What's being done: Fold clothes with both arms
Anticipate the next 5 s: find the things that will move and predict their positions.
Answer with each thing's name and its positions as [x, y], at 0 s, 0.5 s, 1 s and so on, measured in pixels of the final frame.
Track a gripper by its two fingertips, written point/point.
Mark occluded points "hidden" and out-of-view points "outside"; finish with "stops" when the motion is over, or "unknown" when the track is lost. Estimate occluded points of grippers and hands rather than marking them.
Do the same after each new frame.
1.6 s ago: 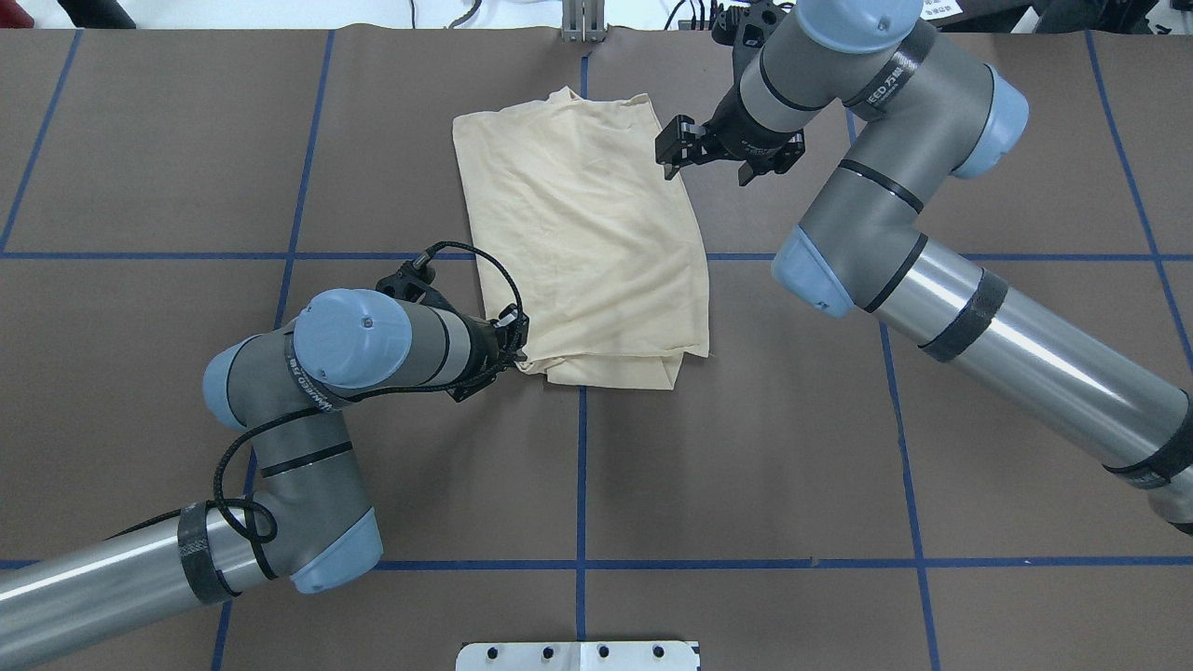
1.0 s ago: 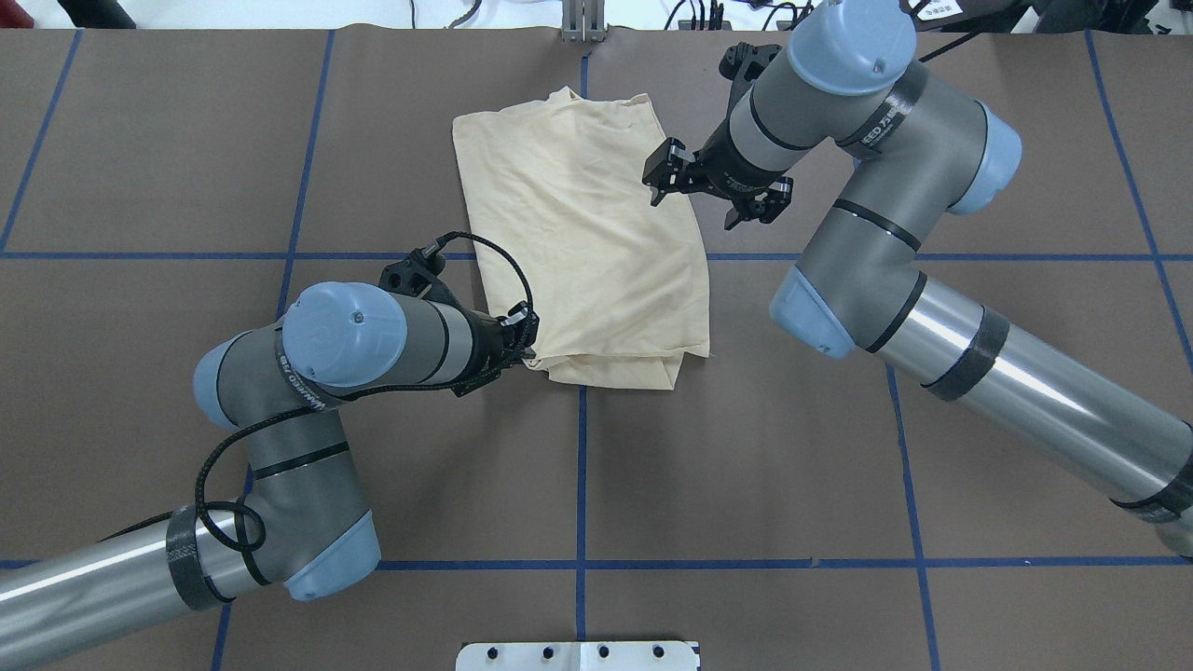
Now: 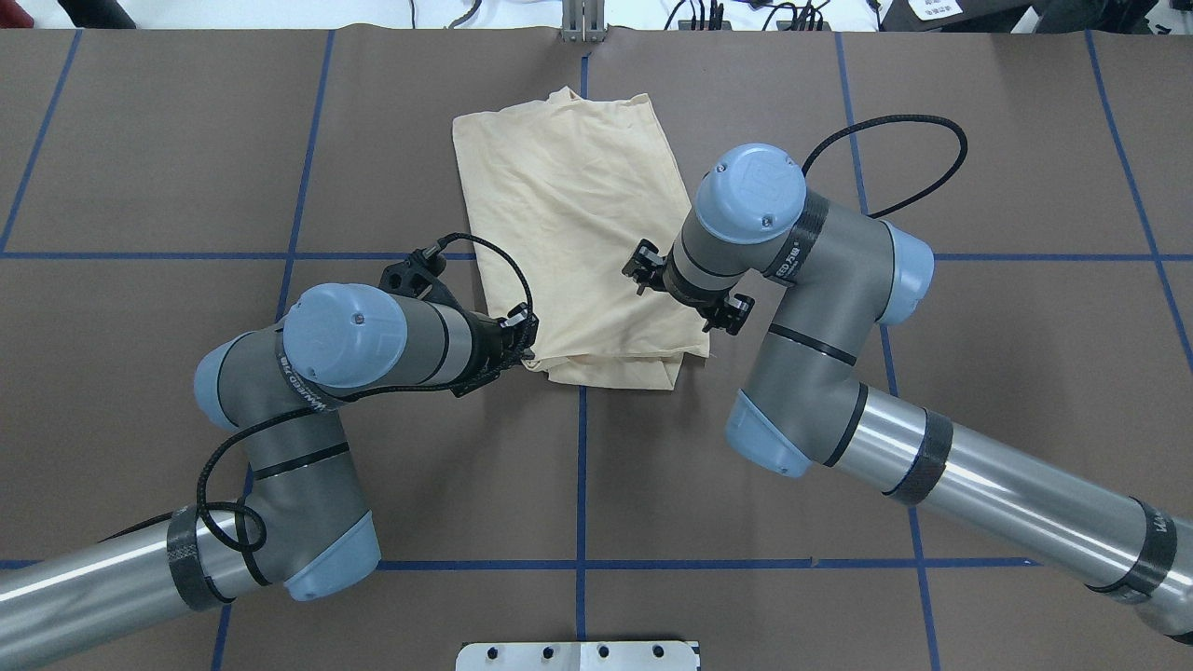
robot's right gripper: [645, 291]/[705, 324] [653, 320]/[708, 358] [648, 340]/[703, 378] [642, 345]/[698, 382] [640, 343]/[696, 379] [638, 340]/[695, 375] [636, 344]/[692, 378] [638, 351]/[683, 379] stops

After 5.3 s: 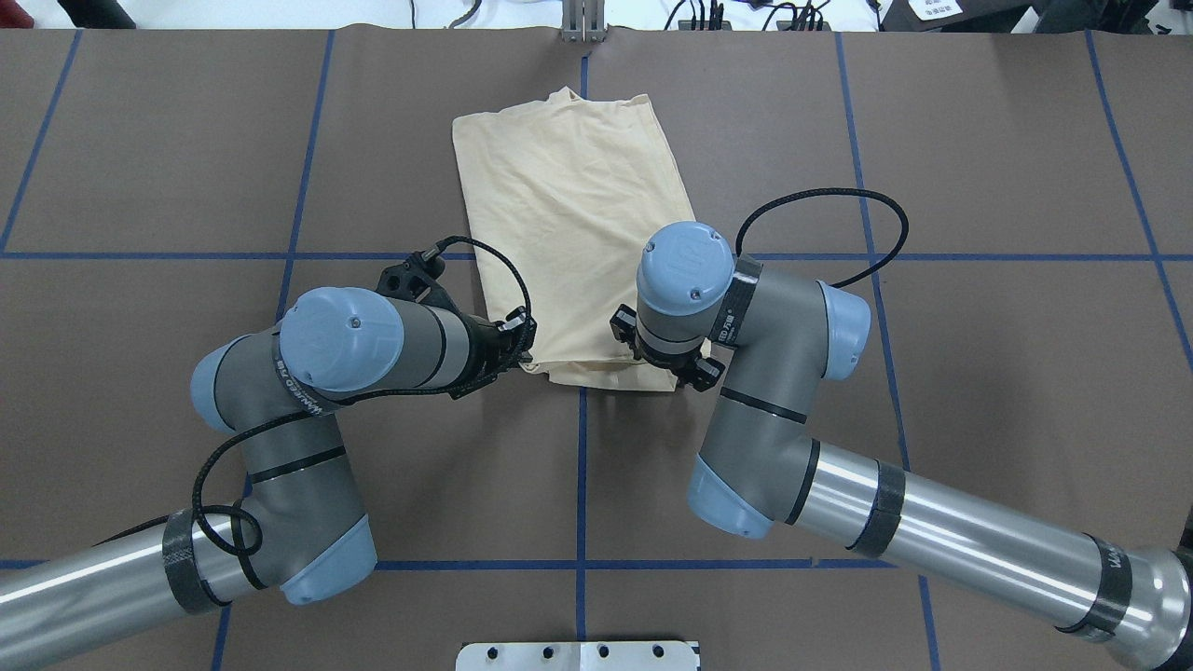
cream folded shirt: [585, 237] [585, 237] [585, 237] [587, 244] [590, 284] [591, 342] [590, 365] [589, 351] [586, 328] [586, 306] [588, 300]
robot's left gripper: [523, 357]/[526, 355] [523, 357]/[526, 355] [523, 358]/[526, 355] [522, 359]/[525, 356] [527, 392]/[530, 390] [549, 516]/[553, 514] [557, 532]/[560, 530] [537, 455]/[541, 453] [508, 359]/[511, 357] [493, 283]/[496, 281] [496, 265]/[499, 264]
robot's right gripper: [643, 356]/[681, 380] [648, 353]/[670, 367] [660, 358]/[660, 359] [659, 365]/[660, 365] [676, 402]/[676, 402] [663, 461]/[664, 462] [679, 484]/[680, 484] [680, 403]/[680, 403] [677, 296]/[677, 296] [648, 218]/[648, 218] [626, 192]/[627, 192]

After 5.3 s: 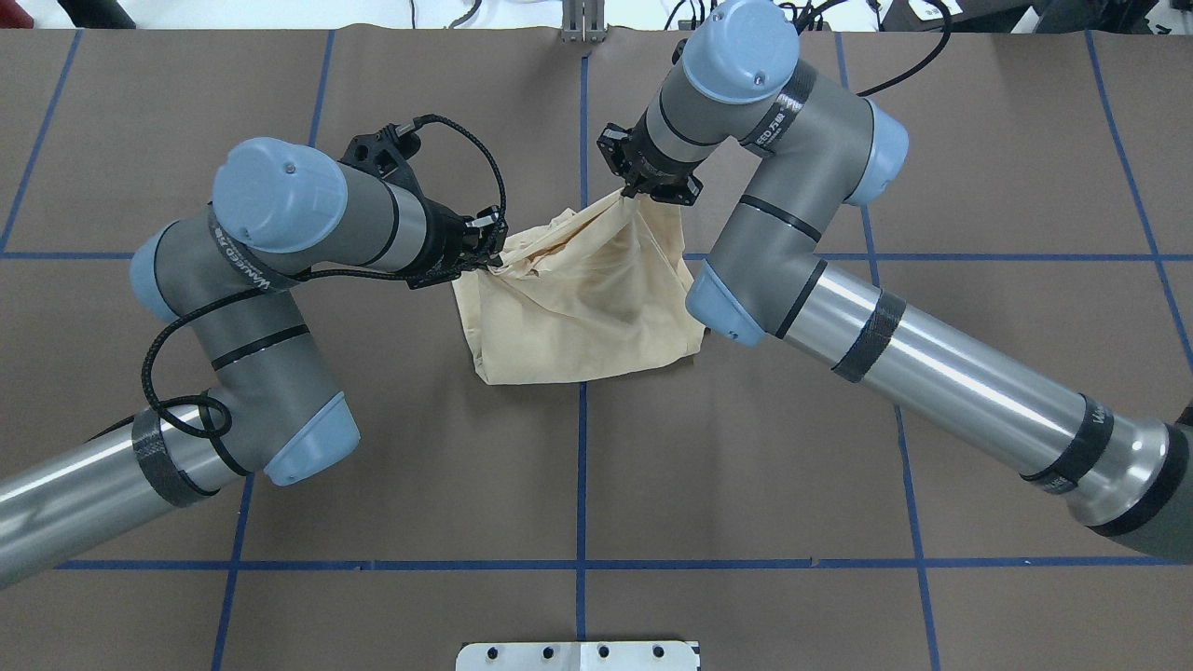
robot's left gripper: [493, 261]/[497, 259] [491, 260]/[494, 258] [491, 262]/[494, 260] [482, 265]/[500, 254] [437, 246]/[496, 210] [384, 211]/[447, 181] [348, 191]/[411, 163] [339, 194]/[402, 166] [330, 189]/[392, 162] [307, 164]/[371, 139] [207, 111]/[275, 104]
robot's right gripper: [628, 191]/[628, 192] [626, 197]/[626, 198] [621, 218]/[621, 218] [605, 210]/[623, 221] [585, 186]/[643, 222] [566, 238]/[631, 257] [558, 309]/[624, 299] [541, 291]/[605, 276] [532, 229]/[595, 217] [534, 187]/[598, 176] [607, 104]/[675, 98]

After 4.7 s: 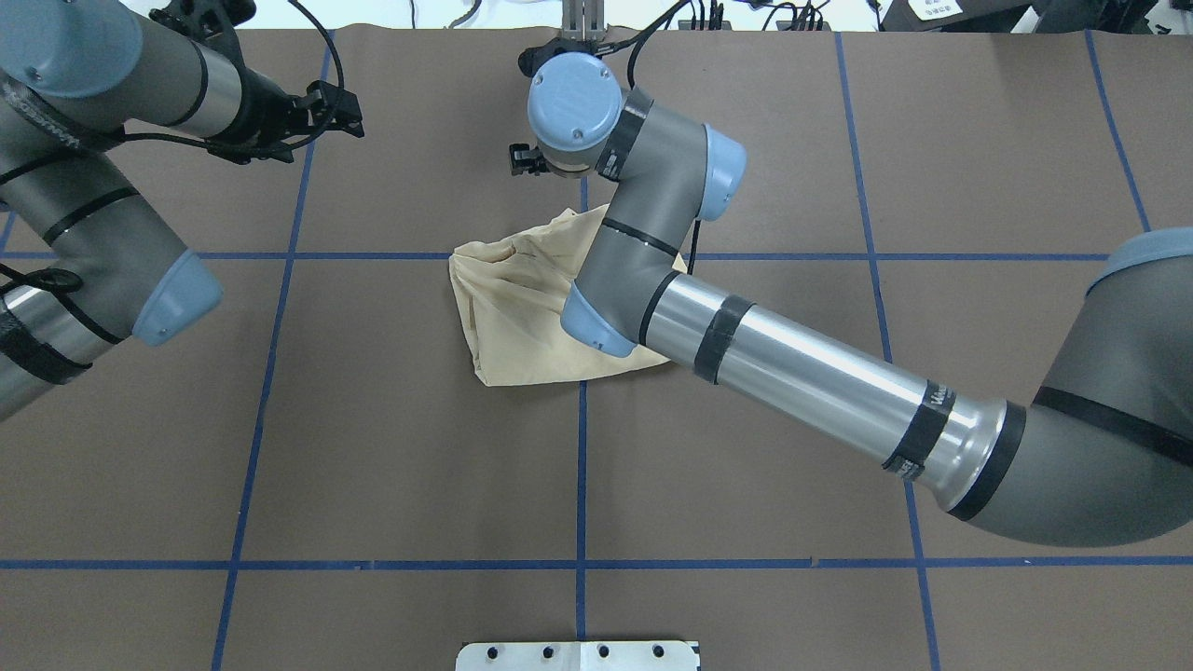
robot's left gripper: [278, 144]/[344, 125] [131, 80]/[201, 81] [41, 32]/[115, 38] [1, 43]/[75, 56] outside/[2, 92] outside outside outside stops
robot's right gripper: [548, 154]/[613, 145] [681, 61]/[751, 59] [874, 61]/[945, 60] [991, 107]/[1062, 110] [1114, 90]/outside outside outside outside outside outside outside

